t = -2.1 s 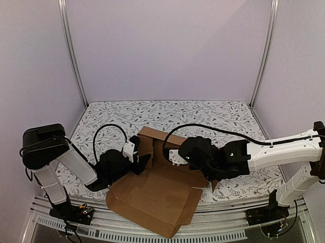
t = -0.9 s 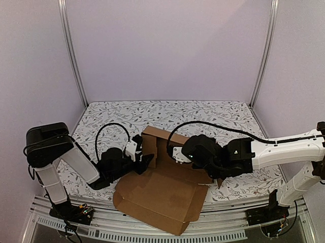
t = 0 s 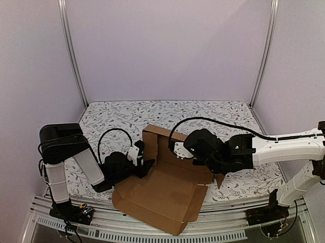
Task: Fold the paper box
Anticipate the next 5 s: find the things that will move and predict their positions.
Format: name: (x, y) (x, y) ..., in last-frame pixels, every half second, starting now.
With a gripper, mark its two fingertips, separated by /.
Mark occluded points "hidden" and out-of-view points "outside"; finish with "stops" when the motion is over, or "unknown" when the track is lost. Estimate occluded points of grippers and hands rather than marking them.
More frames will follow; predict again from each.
robot's left gripper: (146, 154)/(154, 160) (149, 153)/(150, 154) (148, 151)/(152, 154) (150, 142)/(152, 144) (153, 140)/(153, 141) (157, 142)/(157, 142) (164, 141)/(164, 142) (167, 143)/(167, 144) (167, 144)/(167, 144) (165, 144)/(168, 147) (164, 146)/(166, 149)
robot's right gripper: (194, 143)/(195, 142) (196, 142)/(197, 142) (196, 143)/(197, 143) (196, 143)/(196, 143) (187, 152)/(190, 141) (171, 147)/(176, 127) (172, 115)/(180, 107) (165, 115)/(165, 115) (161, 125)/(161, 125) (158, 129)/(159, 129) (158, 129)/(159, 129)

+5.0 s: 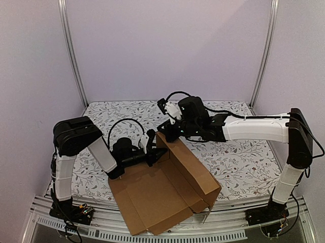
brown cardboard box: (164, 184) (164, 185) (164, 180) (167, 171) (167, 171) (171, 174) (172, 174) (172, 175) (174, 174) (176, 172) (172, 166)
robot's left gripper: (164, 146)/(166, 149) (165, 147)/(165, 147) (159, 144)/(159, 145) (148, 135)/(148, 135) (141, 139)/(142, 139) (142, 146)/(142, 146) (142, 147)/(142, 147) (142, 148)/(142, 148) (144, 149)/(144, 149) (145, 149)/(146, 149) (140, 145)/(140, 145)
robot's right gripper: (158, 129)/(159, 129) (158, 130)/(159, 129) (168, 132)/(174, 127) (194, 123)/(202, 118) (214, 127)/(214, 127) (216, 132)/(216, 131) (212, 141)/(212, 141) (205, 137)/(205, 137) (199, 132)/(199, 132) (198, 128)/(198, 128) (205, 128)/(206, 128)

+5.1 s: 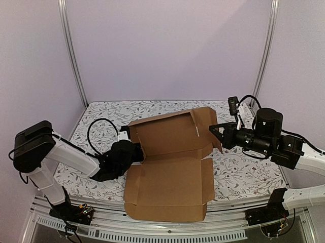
brown cardboard box: (171, 164) (164, 151) (160, 143) (160, 142) (161, 144) (165, 154) (161, 154) (160, 161) (159, 164) (156, 164) (153, 164)
robot's left gripper: (138, 144)/(139, 144) (132, 138)/(132, 137) (139, 138)/(139, 138) (141, 139)/(141, 139) (141, 139)/(141, 138) (139, 139)/(139, 139) (139, 137)/(139, 137) (136, 134)/(136, 134) (135, 132)/(136, 132) (134, 131)/(134, 131) (131, 132)/(131, 132)
robot's right gripper: (210, 128)/(210, 127) (222, 133)/(222, 132) (205, 132)/(205, 132) (193, 129)/(193, 129) (189, 130)/(189, 130) (196, 144)/(196, 144) (207, 143)/(208, 141) (217, 140)/(222, 132) (204, 142)/(210, 130) (193, 141)/(198, 130) (185, 141)/(192, 131)

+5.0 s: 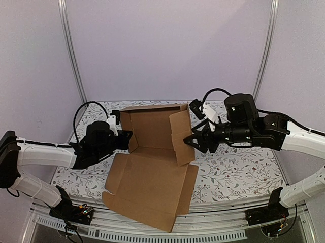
brown cardboard box: (153, 165) (156, 164) (158, 163) (161, 163) (163, 163) (165, 163) (164, 161) (165, 164) (167, 174) (168, 177) (168, 179)
robot's left gripper: (131, 132)/(131, 132) (129, 134)/(129, 134) (128, 137)/(129, 137) (127, 138)/(127, 138) (127, 140)/(130, 140) (128, 141)/(137, 142) (123, 142)/(135, 143) (109, 132)/(121, 133) (138, 109)/(140, 109) (164, 116)/(164, 116) (172, 124)/(172, 124)
robot's right gripper: (184, 141)/(192, 131) (181, 136)/(192, 128) (182, 133)/(192, 128) (186, 128)/(189, 128) (188, 128)/(188, 128) (188, 128)/(189, 128) (185, 127)/(186, 127) (181, 126)/(181, 126) (172, 133)/(172, 132) (171, 137)/(172, 137) (172, 140)/(172, 140)

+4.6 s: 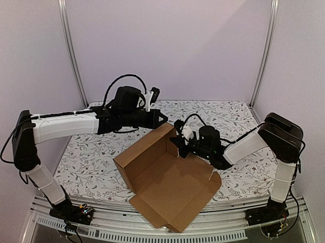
robot's left gripper: (166, 119)/(166, 119) (173, 124)/(173, 124) (175, 126)/(175, 126) (175, 127)/(175, 127) (175, 127)/(175, 127) (175, 127)/(175, 127) (174, 126)/(174, 126) stops
robot's right gripper: (171, 138)/(171, 138) (172, 141)/(173, 140) (172, 142)/(176, 138) (171, 139)/(175, 135) (170, 138)/(171, 138) (169, 140)/(173, 137) (168, 142)/(173, 138) (167, 142)/(172, 139) (168, 148)/(174, 144) stops

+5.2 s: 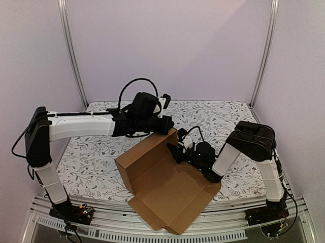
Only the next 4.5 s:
brown cardboard box: (168, 180) (167, 180) (165, 181) (163, 181) (162, 180) (161, 180) (161, 180) (161, 180) (159, 173) (159, 159)
robot's left gripper: (173, 125)/(173, 125) (173, 126)/(173, 126) (173, 126)/(173, 126) (172, 126)/(172, 126) (162, 117)/(168, 119) (147, 126)/(155, 129) (141, 134)/(149, 137) (139, 135)/(147, 139) (132, 132)/(140, 136) (126, 123)/(135, 127)
robot's right gripper: (167, 144)/(174, 140) (169, 143)/(169, 142) (167, 145)/(174, 140) (176, 148)/(185, 140) (183, 150)/(195, 138) (206, 171)/(220, 164) (211, 187)/(224, 184) (209, 187)/(215, 186) (210, 169)/(211, 169) (212, 141)/(212, 141)

